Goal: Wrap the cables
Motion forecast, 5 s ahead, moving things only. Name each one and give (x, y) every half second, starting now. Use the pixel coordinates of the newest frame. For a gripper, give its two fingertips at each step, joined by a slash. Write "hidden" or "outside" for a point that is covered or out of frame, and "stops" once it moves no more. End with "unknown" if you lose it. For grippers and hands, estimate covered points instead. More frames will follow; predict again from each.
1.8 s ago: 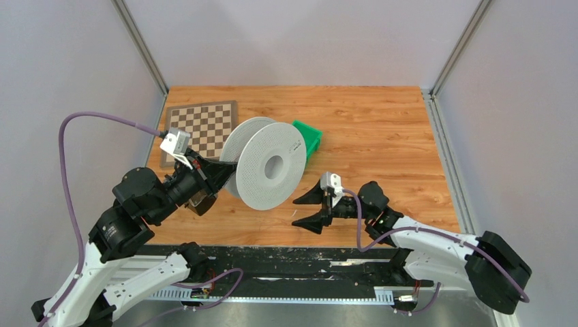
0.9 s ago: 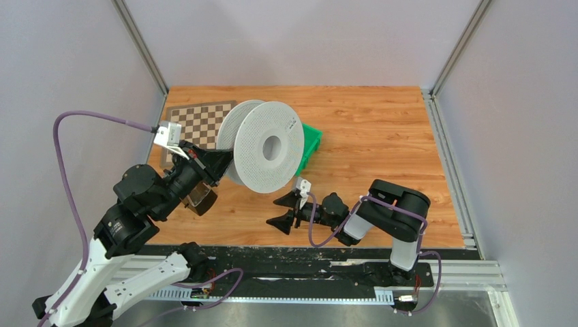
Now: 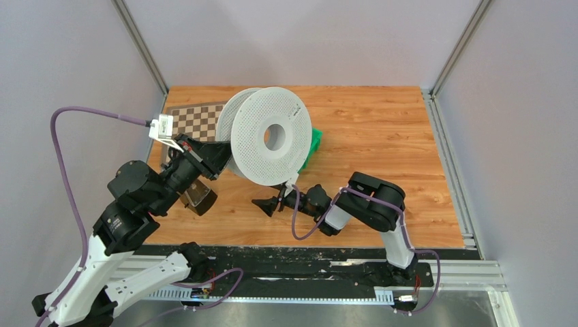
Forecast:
white cable spool: (264, 136) (255, 131) (244, 129) (248, 140) (259, 161) (266, 176) (273, 172) (279, 151) (270, 139) (262, 135) (263, 145)
thin red and black cable: hidden hidden (268, 252) (263, 230) (259, 162) (265, 176) hidden hidden hidden hidden hidden
robot's left gripper: (240, 140)/(240, 140) (232, 138)/(232, 138) (226, 139)/(226, 139) (233, 144)/(233, 144) (245, 163)/(245, 163) (248, 176)/(248, 176) (251, 171)/(251, 171) (253, 153)/(253, 153) (248, 142)/(248, 142) (240, 142)/(240, 142) (241, 146)/(241, 146)
robot's right gripper: (253, 198)/(262, 181) (259, 200)/(260, 198) (257, 233)/(257, 232) (247, 240)/(247, 238) (263, 172)/(264, 170) (301, 145)/(302, 144) (327, 145)/(327, 144) (325, 175)/(325, 174) (311, 196)/(311, 195) (286, 199)/(286, 199) (269, 200)/(270, 199)

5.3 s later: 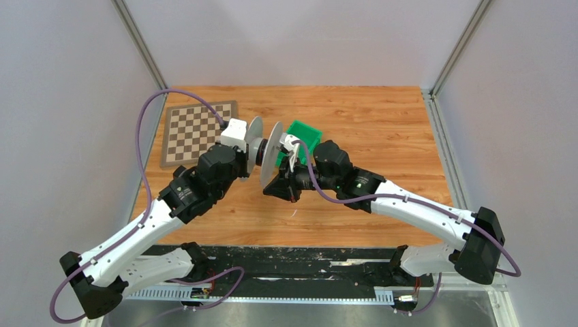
white cable spool: (263, 152) (265, 153) (268, 155) (270, 157) (269, 159) (269, 162) (272, 170) (280, 185) (287, 194) (294, 201) (300, 202)
thin red and black cable: (262, 152) (265, 155) (270, 158) (274, 162) (272, 163) (271, 167) (274, 175) (281, 188) (288, 198) (295, 204) (301, 206)
robot's left gripper: (245, 150)/(245, 150) (248, 161)/(248, 161) (254, 161)/(254, 161) (256, 158)/(256, 158) (256, 159)/(256, 159) (256, 159)/(256, 159) (261, 172)/(261, 172) (266, 177)/(266, 177) (272, 190)/(272, 190) (277, 191)/(277, 191) (282, 191)/(282, 191)
robot's right gripper: (264, 192)/(264, 191) (266, 179)/(266, 178) (267, 178)/(268, 177) (273, 180)/(274, 180) (280, 184)/(280, 184) (284, 188)/(285, 188) (290, 173)/(291, 173) (298, 187)/(298, 186) (299, 194)/(299, 193) (301, 197)/(301, 196) (306, 196)/(306, 195)

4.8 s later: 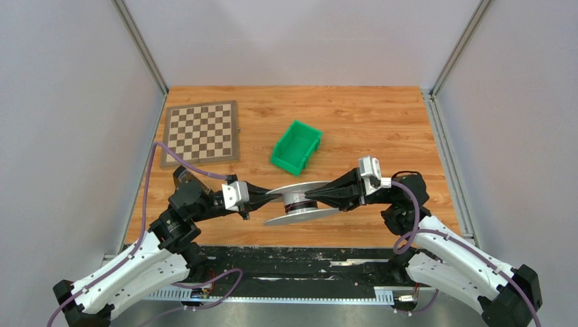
white cable spool: (300, 202) (301, 203) (300, 204) (298, 205) (294, 202) (291, 194) (290, 191) (290, 198) (285, 186) (278, 180) (274, 177)
thin red and black cable: (301, 206) (302, 206) (301, 207) (298, 208) (295, 205) (292, 196) (290, 193) (290, 205) (285, 201) hidden hidden
robot's left gripper: (281, 192)/(281, 192) (282, 190)/(282, 190) (281, 192)/(281, 192) (281, 194)/(281, 194) (277, 192)/(277, 192) (274, 187)/(274, 187) (273, 183)/(273, 183) (276, 189)/(276, 189) (269, 177)/(269, 177) (263, 174)/(263, 174) (255, 170)/(255, 170)
robot's right gripper: (304, 196)/(304, 195) (306, 195)/(305, 193) (305, 195)/(305, 191) (308, 198)/(308, 193) (314, 198)/(316, 188) (317, 196)/(319, 187) (320, 194)/(325, 176) (307, 210)/(307, 186) (315, 206)/(319, 186) (298, 244)/(296, 224) (300, 254)/(295, 241)

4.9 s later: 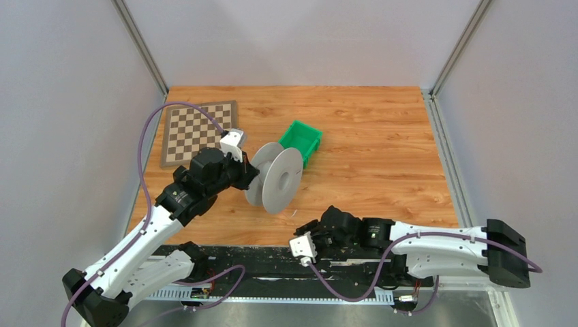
white cable spool: (275, 177) (271, 176) (268, 174) (264, 172) (262, 172) (263, 177) (260, 177) stops
robot's left gripper: (258, 170)/(258, 170) (254, 169)/(254, 169) (253, 169)/(253, 169) (250, 168)/(250, 168) (246, 168)/(246, 168) (247, 172)/(247, 172) stops
robot's right gripper: (299, 251)/(294, 235) (296, 255)/(291, 243) (296, 251)/(293, 243) (287, 242)/(287, 241) (264, 208)/(264, 207) (246, 160)/(247, 159) (266, 191)/(269, 184) (305, 219)/(303, 208) (312, 231)/(309, 220) (305, 225)/(304, 223) (291, 221)/(291, 220)

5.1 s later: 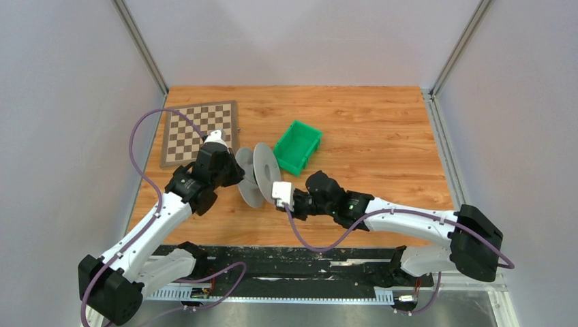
white cable spool: (258, 175) (260, 172) (260, 171) (264, 171) (263, 185) (263, 188) (265, 192) (261, 194) (259, 196) stops
thin red and black cable: hidden hidden hidden (259, 169) (260, 186) (260, 190) (260, 193) (257, 195) (256, 196) stops
robot's right gripper: (277, 209)/(277, 208) (244, 164)/(245, 163) (258, 139)/(259, 139) (271, 138)/(272, 138) (269, 162)/(269, 162) (272, 171)/(273, 172) (275, 175)/(276, 175) (276, 175)/(278, 176) (278, 174)/(280, 178) (282, 172)/(285, 177) (296, 159)/(300, 165)

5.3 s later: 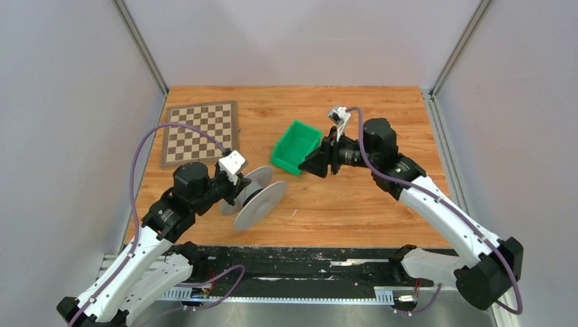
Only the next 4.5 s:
white cable spool: (254, 198) (256, 205) (257, 208) (257, 206) (259, 205) (269, 201) (280, 196) (310, 177) (348, 152) (363, 149)
thin red and black cable: (252, 196) (254, 202) (256, 205) (256, 206) (258, 208) (266, 205) (275, 200) (310, 178) (345, 154) hidden
robot's left gripper: (250, 180)/(250, 180) (255, 186)/(255, 186) (257, 187)/(257, 187) (259, 189)/(259, 189) (261, 190)/(261, 191) (262, 188)/(264, 193) (260, 177)/(265, 188) (256, 163)/(265, 178) (236, 155)/(251, 166) (232, 162)/(247, 171)
robot's right gripper: (299, 166)/(305, 159) (283, 203)/(279, 181) (273, 214)/(266, 194) (267, 210)/(265, 205) (268, 212)/(268, 211) (273, 211)/(273, 210) (288, 208)/(288, 207) (313, 190)/(313, 189) (350, 160)/(350, 159) (357, 159)/(357, 158)

